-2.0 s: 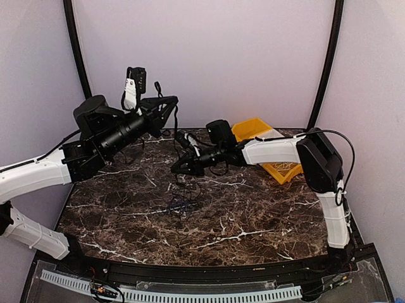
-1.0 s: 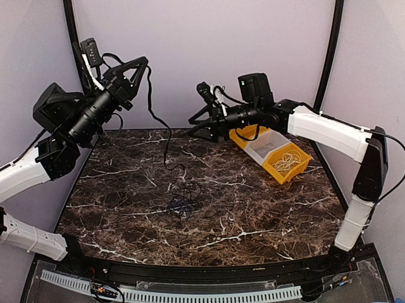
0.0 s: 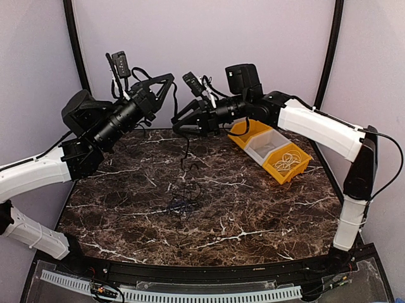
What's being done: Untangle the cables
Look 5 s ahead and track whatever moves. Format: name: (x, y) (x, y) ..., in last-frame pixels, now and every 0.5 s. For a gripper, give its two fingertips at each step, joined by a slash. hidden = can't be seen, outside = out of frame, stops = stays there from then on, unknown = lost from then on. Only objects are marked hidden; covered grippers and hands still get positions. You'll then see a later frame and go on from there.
thick black cable: (184, 134) (190, 146) (234, 134) (260, 127) (259, 128) (265, 127) (272, 126) (269, 144) (262, 144) (264, 148) (267, 147)
robot's left gripper: (172, 77)/(172, 77) (162, 100)/(173, 101) (158, 133)/(173, 136) (159, 138)/(174, 142) (160, 138)/(174, 142) (161, 140)/(176, 143) (162, 141)/(176, 143) (164, 143)/(178, 146) (167, 146)/(181, 149) (169, 148)/(183, 151) (177, 154)/(189, 156)
robot's right gripper: (174, 130)/(173, 123) (183, 127)/(183, 127) (229, 106)/(229, 106) (257, 90)/(258, 89) (260, 92)/(261, 92) (271, 87)/(271, 87) (270, 100)/(270, 100) (266, 134)/(266, 134) (256, 134)/(256, 134) (265, 137)/(265, 137) (270, 129)/(270, 129)

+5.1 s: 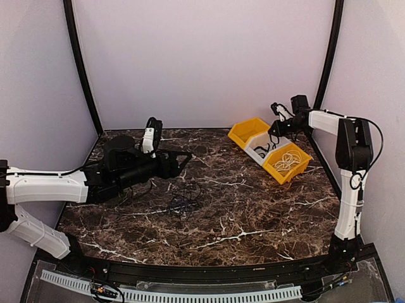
thin black cable: (185, 198) (185, 198) (185, 198) (185, 198) (185, 198) (185, 198) (186, 195) (187, 189) (189, 183) (203, 167) (213, 181)
robot's left gripper: (176, 153)/(191, 155) (184, 146)/(207, 143) (181, 157)/(205, 154) (156, 166)/(181, 167) (145, 162)/(169, 162) (141, 165)/(165, 165) (145, 167)/(169, 169) (175, 171)/(193, 186) (197, 177)/(204, 183) (196, 186)/(200, 189) (191, 174)/(193, 175)
robot's right gripper: (269, 132)/(270, 132) (268, 126)/(277, 123) (248, 146)/(256, 141) (251, 152)/(256, 143) (220, 191)/(221, 180) (207, 193)/(207, 181) (205, 189)/(205, 189) (203, 151)/(203, 151) (206, 144)/(206, 144) (246, 58)/(246, 57) (261, 111)/(261, 111)

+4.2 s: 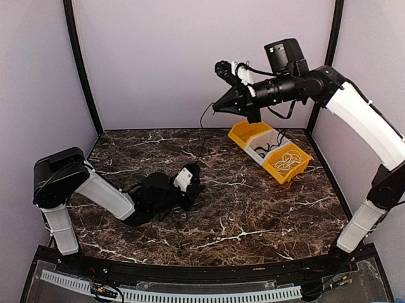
thin black cable: (197, 159) (208, 173) (218, 187) (225, 196) (225, 196) (225, 196) (228, 194) (220, 173) (216, 130) (248, 106) (265, 104)
thin black cable: (185, 199) (187, 199) (190, 199) (191, 199) (191, 199) (191, 199) (191, 199) (192, 198) (195, 195) stops
robot's left gripper: (199, 182)/(204, 186) (193, 187)/(196, 190) (190, 167)/(191, 167) (189, 167)/(192, 169) (181, 175)/(187, 177) (184, 180)/(190, 183) (190, 181)/(197, 186) (205, 182)/(207, 183) (202, 187)/(204, 188) (199, 191)/(203, 193) (203, 183)/(208, 186)
robot's right gripper: (215, 109)/(215, 108) (254, 60)/(254, 59) (266, 174)/(268, 163) (242, 180)/(243, 169) (215, 187)/(217, 179) (210, 189)/(211, 186) (209, 179)/(209, 179) (209, 155)/(209, 155) (228, 90)/(228, 90) (258, 65)/(258, 65) (279, 69)/(279, 69)

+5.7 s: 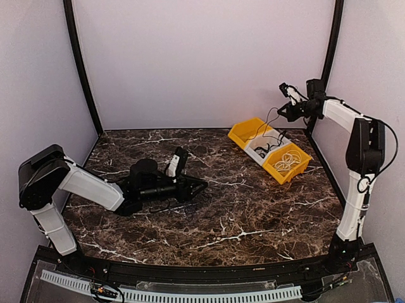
thin black cable: (266, 129) (273, 130) (273, 134) (269, 141) (267, 148) stops
robot's right gripper: (279, 112)/(279, 112) (285, 101)/(285, 101) (284, 115)/(284, 115) (271, 125)/(271, 125) (272, 142)/(272, 142) (265, 146)/(269, 143) (277, 129)/(283, 124) (279, 138)/(285, 135) (275, 137)/(279, 135) (275, 139)/(281, 136) (255, 143)/(261, 137)

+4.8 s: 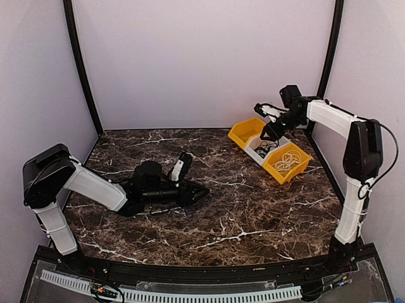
thin black cable: (196, 195) (196, 195) (196, 195) (196, 195) (196, 195) (196, 195) (198, 194) (199, 193) (201, 189) (203, 183) (206, 172)
robot's left gripper: (204, 188)/(209, 192) (204, 189)/(209, 193) (204, 189)/(208, 192) (192, 176)/(199, 180) (180, 179)/(190, 182) (172, 183)/(182, 184) (168, 181)/(178, 180) (166, 180)/(176, 180) (185, 179)/(194, 181) (201, 164)/(208, 168) (204, 166)/(210, 169)
robot's right gripper: (262, 138)/(268, 132) (262, 148)/(266, 144) (266, 146)/(266, 146) (264, 136)/(270, 130) (259, 140)/(264, 134) (223, 176)/(225, 170) (203, 181)/(206, 175) (200, 182)/(200, 182) (198, 147)/(198, 147) (200, 151)/(200, 151) (198, 147)/(198, 147)

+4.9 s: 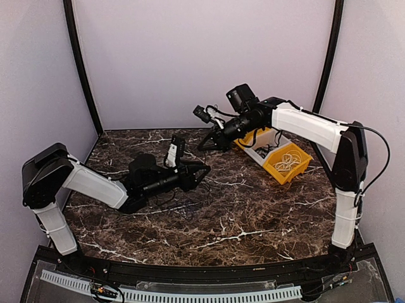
thin black cable: (204, 181) (212, 147) (223, 119) (231, 126) (250, 123) (253, 133) (244, 152) (236, 167) (238, 183) (238, 179) (251, 134)
robot's left gripper: (203, 165)/(210, 169) (210, 172)/(213, 173) (204, 182)/(206, 183) (199, 188)/(199, 188) (188, 178)/(188, 178) (191, 176)/(192, 176) (207, 158)/(207, 158) (219, 164)/(219, 164) (222, 166)/(222, 166) (220, 167)/(222, 169) (208, 175)/(213, 180)
robot's right gripper: (199, 149)/(199, 149) (202, 125)/(202, 125) (229, 67)/(229, 67) (244, 68)/(244, 68) (303, 73)/(304, 73) (296, 82)/(296, 82) (247, 133)/(248, 133) (229, 147)/(229, 146) (228, 162)/(227, 153) (227, 163)/(227, 162) (251, 121)/(251, 121)

